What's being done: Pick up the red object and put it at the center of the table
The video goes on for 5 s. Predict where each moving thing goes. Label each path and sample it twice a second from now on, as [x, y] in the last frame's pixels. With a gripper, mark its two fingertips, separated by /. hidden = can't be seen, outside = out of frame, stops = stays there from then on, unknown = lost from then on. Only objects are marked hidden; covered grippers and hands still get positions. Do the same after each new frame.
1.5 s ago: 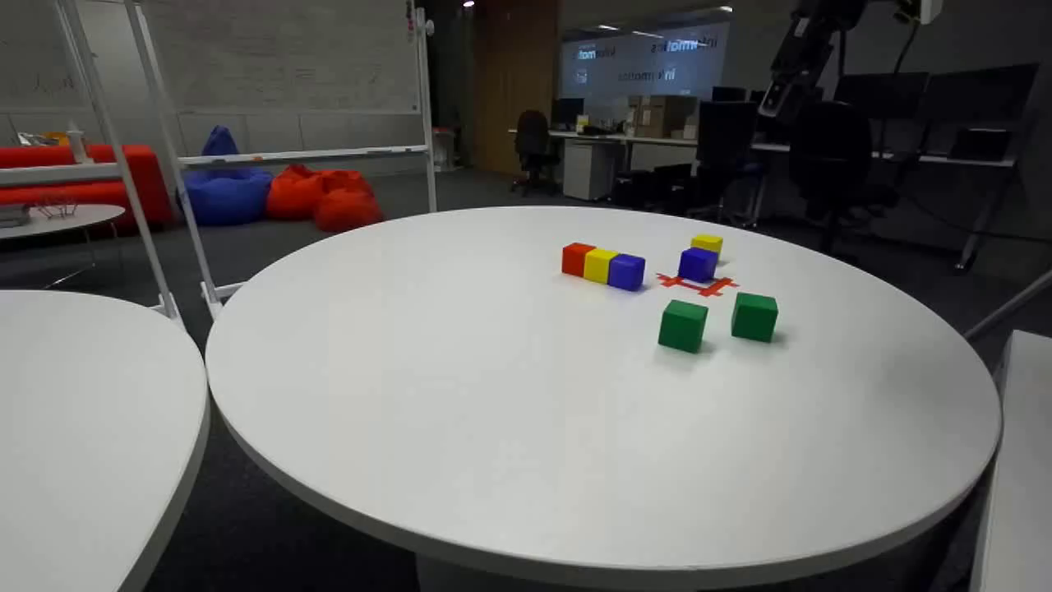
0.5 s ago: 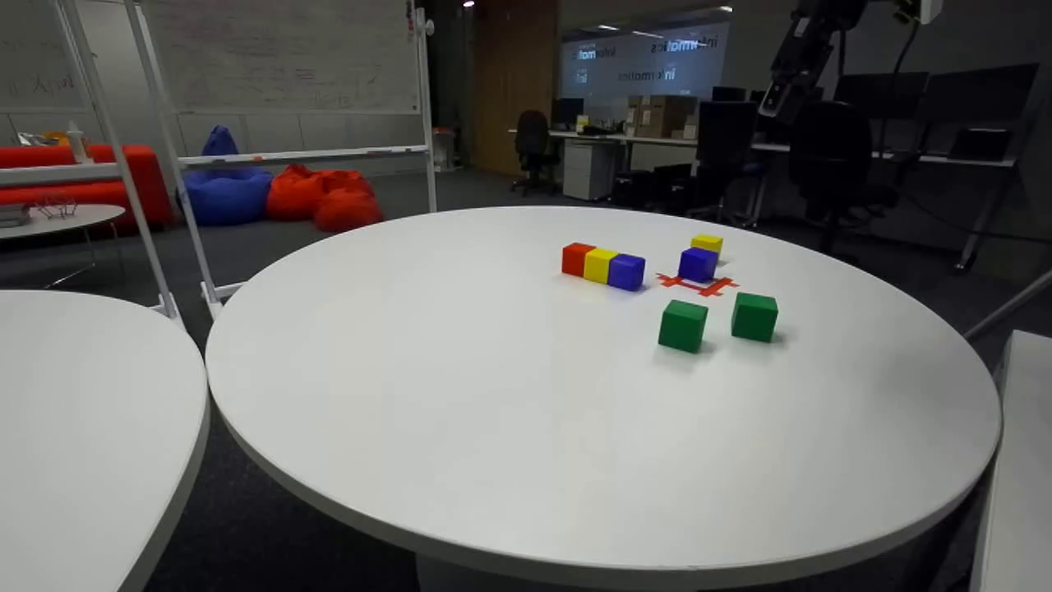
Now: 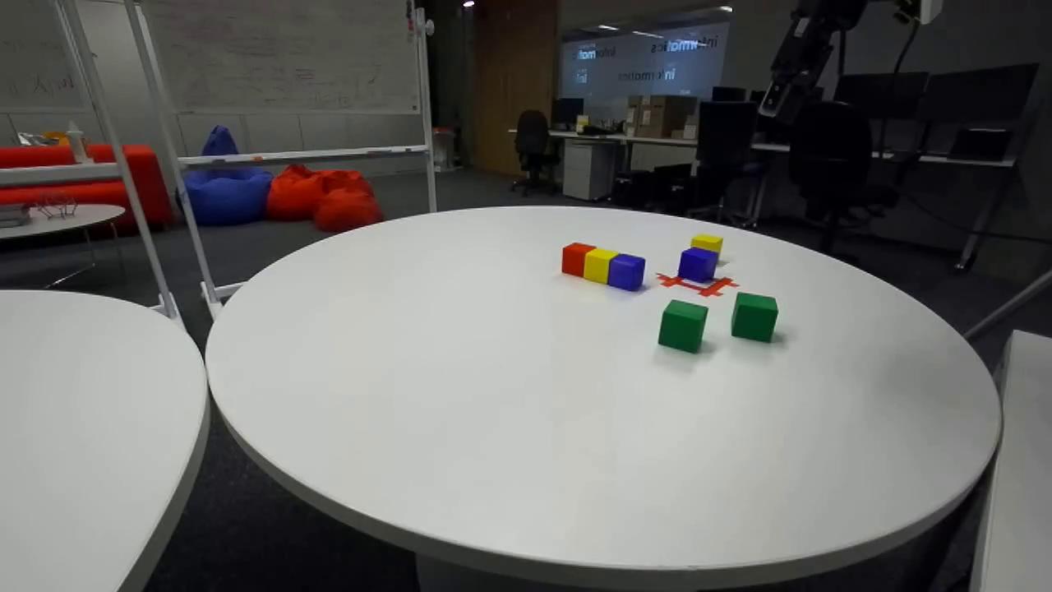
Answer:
gripper: [782, 121]/[767, 116] [782, 121]/[767, 116] [782, 121]/[767, 116] [782, 121]/[767, 116] [782, 121]/[767, 116] [782, 121]/[767, 116] [782, 121]/[767, 116] [782, 121]/[767, 116] [779, 122]/[765, 117] [749, 116]/[735, 113] [711, 97]/[699, 95]

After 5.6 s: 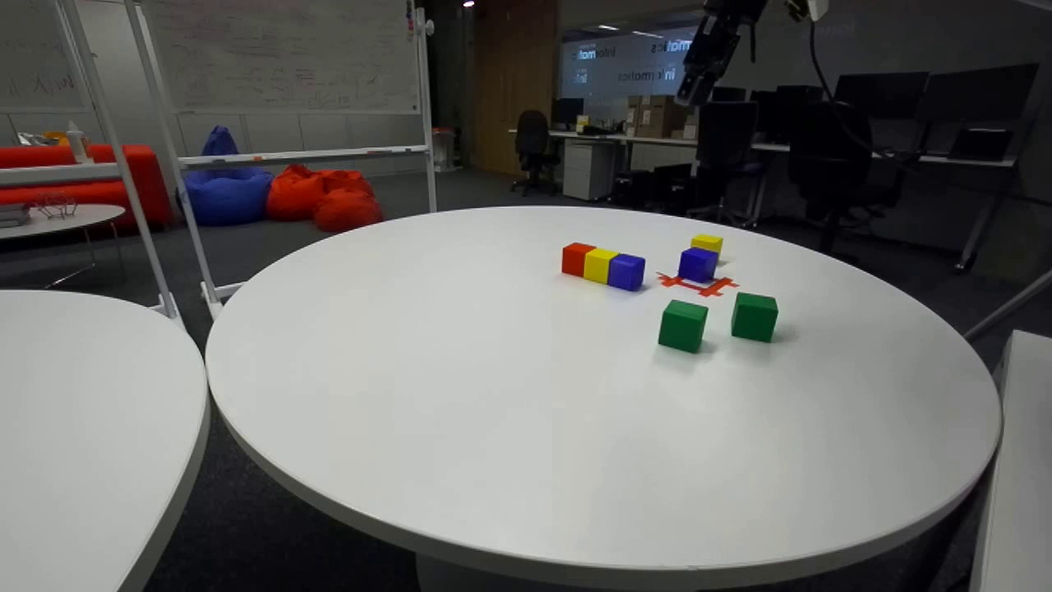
gripper: [696, 105]/[681, 105] [691, 143]/[673, 145] [693, 155]/[674, 157] [693, 154]/[673, 156] [691, 175]/[671, 178] [686, 198]/[666, 202] [685, 200]/[665, 204] [671, 216]/[656, 226] [655, 230]/[645, 246] stops

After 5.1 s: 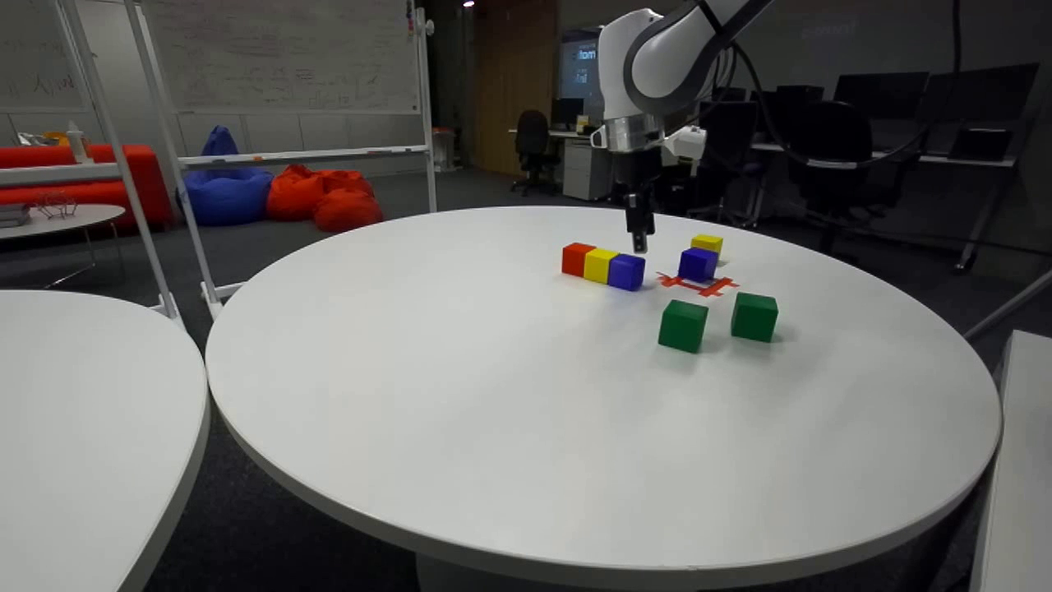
gripper: [649, 235]/[642, 253] [619, 221]/[617, 244] [592, 208]/[597, 237] [592, 208]/[596, 237] [575, 221]/[586, 246] [566, 232]/[585, 253] [566, 232]/[585, 253] [582, 239]/[605, 258] [599, 240]/[629, 256] [589, 244]/[615, 260] [575, 243]/[592, 257]

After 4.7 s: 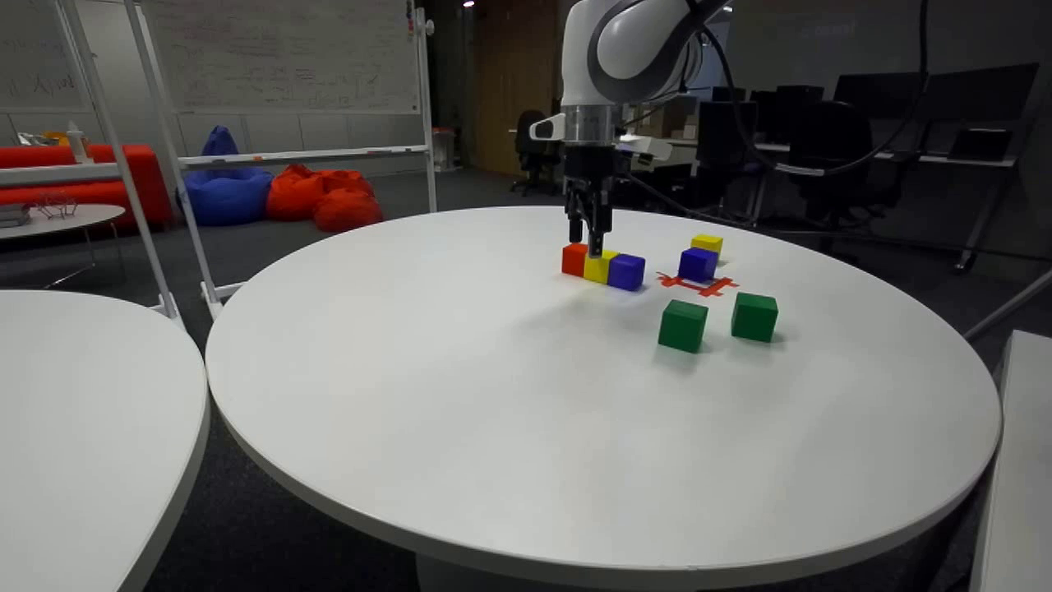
gripper: [577, 243]/[596, 258] [576, 243]/[593, 258] [584, 239]/[591, 255] [570, 232]/[558, 244] [568, 232]/[554, 244] [579, 218]/[558, 225] [598, 198]/[574, 200] [596, 195]/[571, 197] [614, 205]/[588, 207] stops

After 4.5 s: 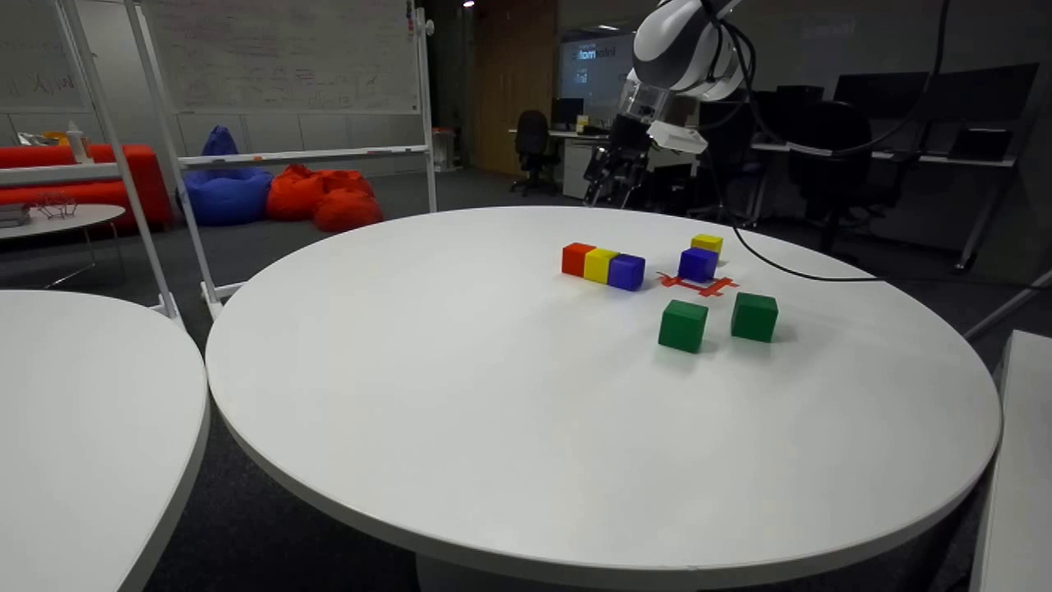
gripper: [617, 207]/[591, 208] [617, 207]/[590, 207] [617, 207]/[590, 207] [617, 207]/[590, 207] [624, 211]/[597, 212] [633, 209]/[605, 209] [635, 209]/[608, 211] [623, 222]/[601, 231] [614, 228]/[594, 240] stops

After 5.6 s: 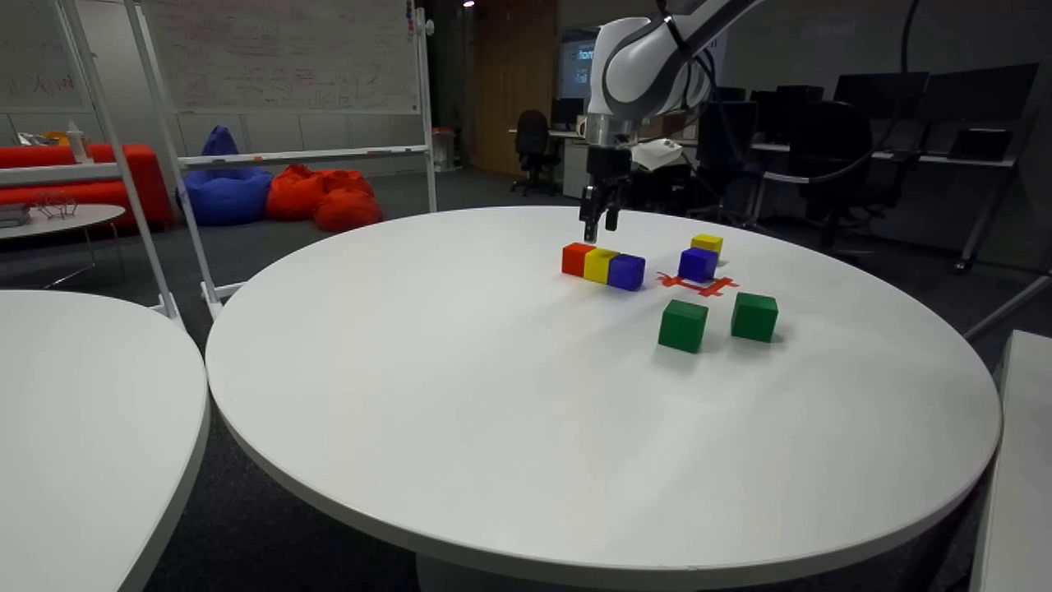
gripper: [611, 230]/[592, 243] [605, 234]/[586, 248] [605, 234]/[586, 248] [606, 240]/[588, 254] [608, 244]/[590, 258] [609, 247]/[590, 261] [609, 247]/[590, 260] [609, 253]/[591, 267] [608, 259]/[590, 273] stops

